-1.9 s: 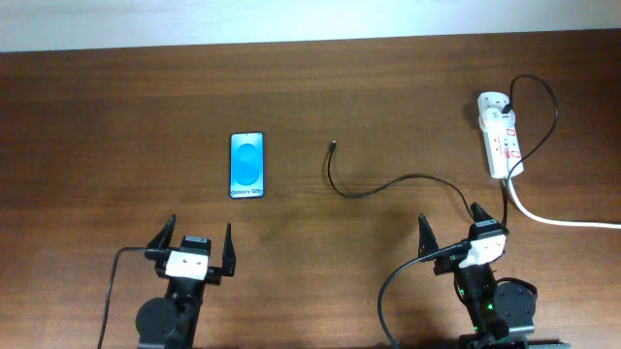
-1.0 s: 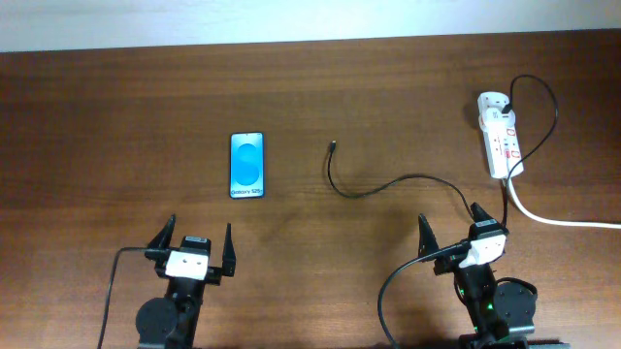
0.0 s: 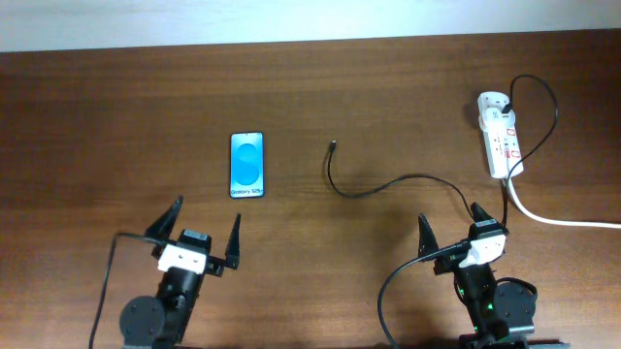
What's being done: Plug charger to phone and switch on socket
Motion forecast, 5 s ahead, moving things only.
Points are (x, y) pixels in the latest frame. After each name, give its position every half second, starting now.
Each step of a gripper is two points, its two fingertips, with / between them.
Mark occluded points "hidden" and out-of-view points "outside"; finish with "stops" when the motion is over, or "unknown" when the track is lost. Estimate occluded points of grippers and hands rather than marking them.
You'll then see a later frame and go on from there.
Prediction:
blue-screen smartphone: (246, 165) (246, 165) (246, 165) (246, 165) (246, 165) (247, 164) (247, 163) (247, 163) (247, 163) (252, 162) (263, 160)
robot's left gripper: (183, 200)/(237, 215) (208, 117)/(254, 133) (243, 124)/(283, 134) (228, 160)/(269, 158) (230, 164)/(270, 162) (231, 166)/(271, 164) (233, 163)/(273, 160) (231, 161)/(271, 162) (231, 161)/(269, 161) (234, 164)/(265, 164) (244, 154)/(275, 148)

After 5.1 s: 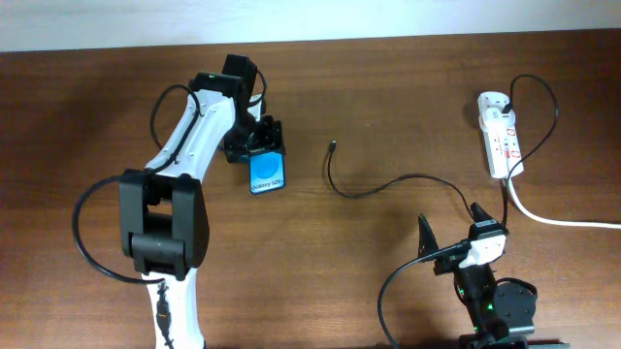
blue-screen smartphone: (265, 160) (271, 162) (283, 148) (288, 131) (273, 143) (270, 160) (271, 164) (278, 159) (294, 161) (312, 164) (326, 167)
robot's left gripper: (252, 158)/(282, 152) (258, 166)/(287, 148) (271, 156)/(289, 128) (280, 145)/(288, 109) (269, 155)/(281, 121) (253, 170)/(273, 144) (252, 172)/(272, 147) (258, 167)/(278, 141) (273, 167)/(289, 138) (303, 173)/(321, 145) (304, 173)/(322, 145)
robot's right gripper: (422, 215)/(471, 204) (422, 215)/(471, 204) (422, 215)/(471, 204) (422, 215)/(471, 204) (422, 215)/(471, 204) (410, 221)/(456, 205) (394, 210)/(430, 192) (357, 157)/(374, 156) (322, 153)/(340, 168) (318, 162)/(330, 171) (322, 167)/(328, 171)

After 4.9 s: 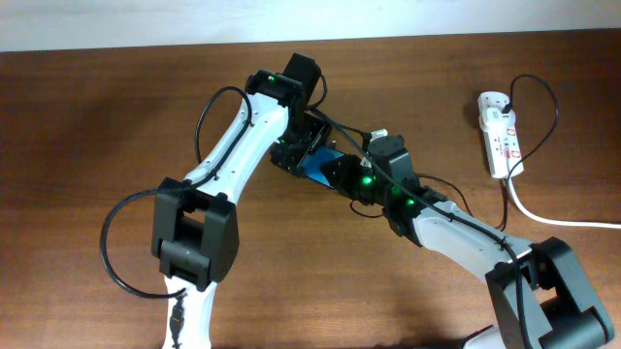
blue-screen smartphone: (326, 167) (326, 166) (325, 165) (385, 163) (405, 136) (394, 113) (379, 107) (364, 100) (363, 100) (362, 99) (337, 108)
robot's left gripper: (304, 173)/(322, 145) (305, 173)/(322, 145) (303, 172)/(323, 144) (305, 149)/(342, 134) (329, 131)/(356, 115) (332, 108)/(347, 87) (341, 91)/(351, 74) (355, 88)/(362, 78) (354, 84)/(358, 78) (358, 78)/(359, 76) (342, 73)/(343, 71)
robot's right gripper: (322, 167)/(328, 171) (323, 167)/(324, 167) (326, 166)/(326, 167) (381, 167)/(381, 168) (420, 154)/(420, 155) (397, 124)/(397, 124) (367, 109)/(367, 110) (360, 108)/(360, 108) (359, 109)/(358, 109) (361, 105)/(358, 110) (361, 106)/(356, 123)

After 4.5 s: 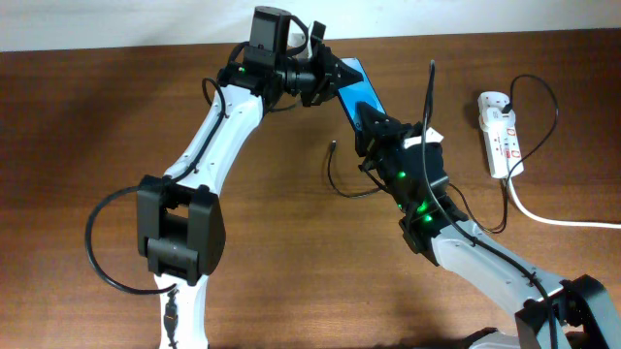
blue-screen smartphone: (362, 99) (337, 108) (312, 118) (275, 117) (249, 110) (251, 110) (251, 110) (251, 110) (251, 110) (253, 110) (282, 104)
robot's left gripper: (358, 78)/(359, 76) (342, 73)/(343, 71) (323, 98)/(324, 97) (280, 96)/(280, 96) (256, 91)/(256, 90) (256, 91)/(256, 90) (256, 91)/(256, 90) (256, 91)/(256, 90) (256, 91)/(256, 90) (256, 92)/(256, 91) (292, 81)/(292, 81)
robot's right gripper: (361, 105)/(358, 110) (361, 106)/(356, 123) (360, 122)/(365, 140) (351, 129)/(373, 140) (336, 111)/(351, 117) (330, 141)/(341, 145) (324, 148)/(334, 151) (329, 151)/(329, 151) (324, 150)/(324, 150) (319, 144)/(320, 144) (309, 172)/(310, 172)

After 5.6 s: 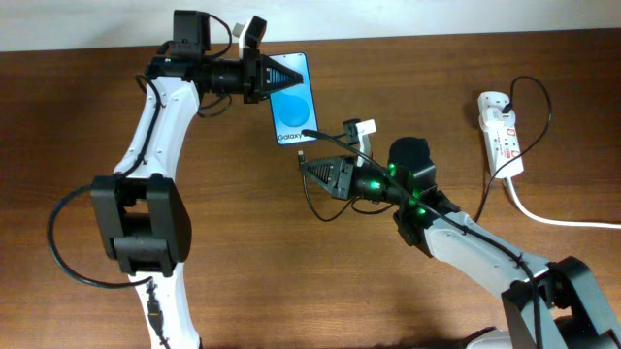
blue-screen smartphone: (292, 99) (301, 102) (295, 100) (294, 100) (298, 102) (303, 103) (306, 103) (310, 105) (304, 115) (289, 133) (287, 145)
black charger cable: (437, 185) (437, 185) (437, 185) (437, 185) (437, 185) (437, 185) (437, 185) (437, 185) (435, 187) (431, 193) (430, 197)
robot's left gripper: (300, 78)/(300, 78) (309, 81)/(309, 81) (303, 79)/(303, 78) (303, 79)/(303, 79) (311, 82)/(311, 81) (313, 82)/(313, 82) (318, 84)/(318, 84) (323, 85)/(323, 84) (313, 82)/(313, 82) (297, 125)/(297, 124) (292, 152)/(303, 147)
robot's right gripper: (302, 167)/(302, 167) (302, 164)/(302, 164) (305, 163)/(305, 163) (306, 162)/(306, 162) (305, 164)/(305, 164) (310, 163)/(310, 163) (310, 162)/(310, 162) (311, 162)/(311, 162) (312, 151)/(319, 150) (311, 155)/(322, 154) (312, 159)/(324, 159)

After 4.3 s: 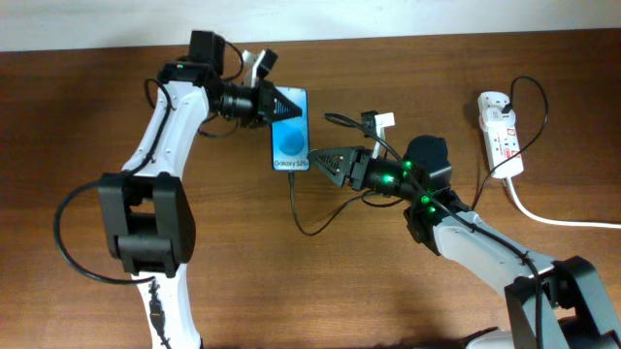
blue-screen smartphone: (290, 129) (288, 140) (286, 152) (284, 163) stops
black charger cable: (432, 191) (431, 195) (430, 200) stops
robot's left gripper: (299, 112)/(300, 112) (298, 149)/(299, 148) (288, 151)/(306, 143) (244, 143)/(269, 140) (204, 84)/(252, 83) stops
robot's right gripper: (311, 155)/(321, 153) (311, 159)/(323, 159) (312, 160)/(324, 160) (311, 165)/(328, 162) (333, 155)/(367, 155) (519, 81)/(566, 105) (594, 118)/(617, 159) (552, 124)/(576, 159) (521, 134)/(550, 163) (515, 132)/(548, 158) (518, 130)/(552, 155)

